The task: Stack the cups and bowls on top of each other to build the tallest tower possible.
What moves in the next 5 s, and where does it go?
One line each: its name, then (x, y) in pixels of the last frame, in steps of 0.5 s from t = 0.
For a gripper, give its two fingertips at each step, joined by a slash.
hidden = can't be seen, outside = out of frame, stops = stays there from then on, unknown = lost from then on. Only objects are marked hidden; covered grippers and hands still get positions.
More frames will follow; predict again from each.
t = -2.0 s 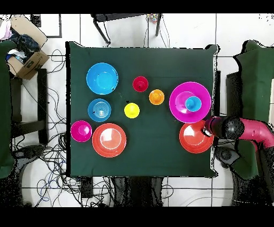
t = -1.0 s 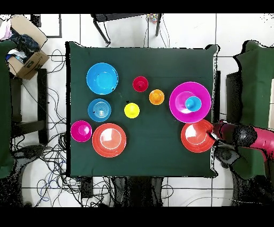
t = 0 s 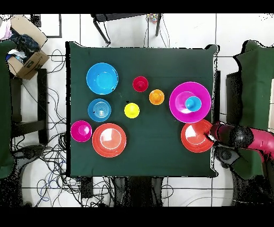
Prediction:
orange-red bowl: (198, 136) (198, 136) (197, 136) (196, 137) (195, 137) (195, 138) (193, 142) (193, 154) (190, 162) (187, 157) (184, 146)
gripper: (205, 132)/(210, 127) (205, 132)/(210, 127) (202, 132)/(207, 127) (202, 132)/(206, 127) (202, 129)/(204, 127) (203, 129)/(204, 128) (204, 134)/(204, 134) (201, 143)/(201, 143) (198, 152)/(198, 152) (196, 146)/(196, 146) (193, 133)/(193, 133)

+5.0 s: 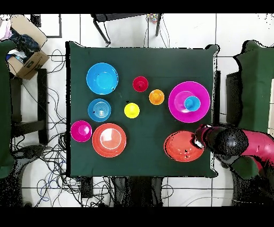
orange-red bowl: (184, 146) (190, 137) (194, 133) (191, 126) (188, 119) (185, 112) (186, 103) (187, 109) (186, 114) (186, 114) (186, 112)
gripper: (193, 134)/(193, 134) (199, 125)/(199, 125) (205, 122)/(205, 122) (202, 116)/(202, 116) (199, 109)/(199, 109) (197, 102)/(197, 102) (201, 93)/(201, 93) (203, 102)/(203, 102) (201, 112)/(201, 112) (201, 115)/(201, 115) (200, 116)/(200, 116)

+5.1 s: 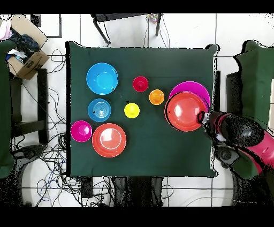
orange-red bowl: (186, 111) (189, 110) (188, 110) (183, 109) (182, 107) (186, 103) (191, 100) (192, 99) (193, 98) (195, 96) (197, 97)
gripper: (200, 115)/(200, 115) (203, 115)/(203, 115) (200, 116)/(200, 116) (194, 115)/(194, 115) (192, 113)/(192, 113) (195, 110)/(195, 110) (200, 108)/(200, 108) (202, 107)/(202, 107) (201, 106)/(201, 106) (204, 105)/(204, 105) (206, 104)/(206, 104)

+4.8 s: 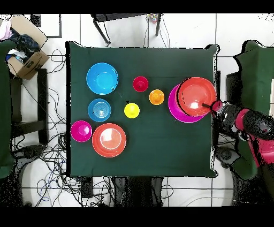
orange-red bowl: (197, 96) (197, 97) (195, 98) (195, 99) (194, 100) (191, 102) (189, 105) (190, 106) (192, 106) stops
gripper: (205, 104)/(205, 104) (205, 104)/(205, 104) (203, 107)/(203, 107) (203, 107)/(203, 107) (203, 107)/(203, 107) (201, 109)/(201, 109) (197, 112)/(197, 112) (199, 111)/(199, 111) (203, 112)/(203, 112) stops

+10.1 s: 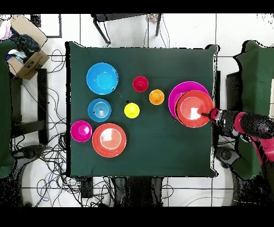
gripper: (204, 114)/(204, 114) (204, 114)/(204, 114) (204, 114)/(204, 114) (202, 112)/(206, 115) (202, 112)/(206, 115) (202, 113)/(207, 116) (209, 113)/(214, 116) (213, 114)/(219, 117) (216, 115)/(223, 118) (217, 125)/(225, 127) (210, 134)/(218, 136)

